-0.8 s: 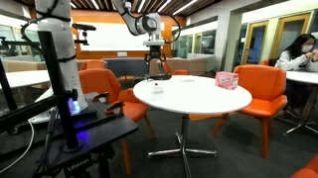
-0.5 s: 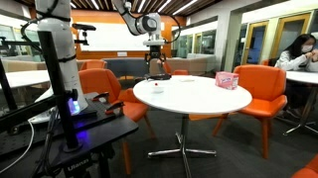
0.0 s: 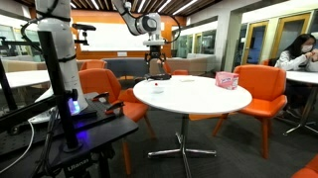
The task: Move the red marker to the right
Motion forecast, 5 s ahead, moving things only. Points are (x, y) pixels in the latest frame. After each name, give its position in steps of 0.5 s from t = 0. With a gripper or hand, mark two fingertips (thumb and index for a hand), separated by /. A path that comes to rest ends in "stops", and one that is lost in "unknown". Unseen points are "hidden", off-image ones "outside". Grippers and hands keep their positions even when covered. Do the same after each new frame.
red marker: (158, 88) (158, 88) (158, 88) (158, 88) (158, 88) (158, 87) (159, 86) (160, 83) (165, 80) (169, 76) (174, 81)
hand on the left: (311, 53)/(313, 54) (311, 53)/(313, 54) (311, 53)/(313, 54) (311, 53)/(313, 54) (311, 52)/(313, 52) (310, 49)/(312, 48) (307, 51)/(309, 49) (307, 48)/(308, 47) (308, 49)/(310, 47) stops
hand on the right: (314, 52)/(312, 54) (314, 52)/(312, 54) (314, 52)/(312, 54) (314, 52)/(312, 54) (314, 51)/(312, 52) (314, 50)/(313, 48) (313, 51)/(312, 49) (310, 49)/(310, 47) (312, 49)/(311, 47) stops
gripper: (162, 67)/(150, 68) (162, 68)/(150, 69) (166, 77)/(155, 77) (165, 83)/(154, 82) (162, 84)/(153, 83) (161, 86)/(154, 85) (159, 87)/(157, 87) (160, 85)/(158, 84) (162, 79)/(160, 79) (170, 77)/(168, 76) (179, 82)/(177, 82)

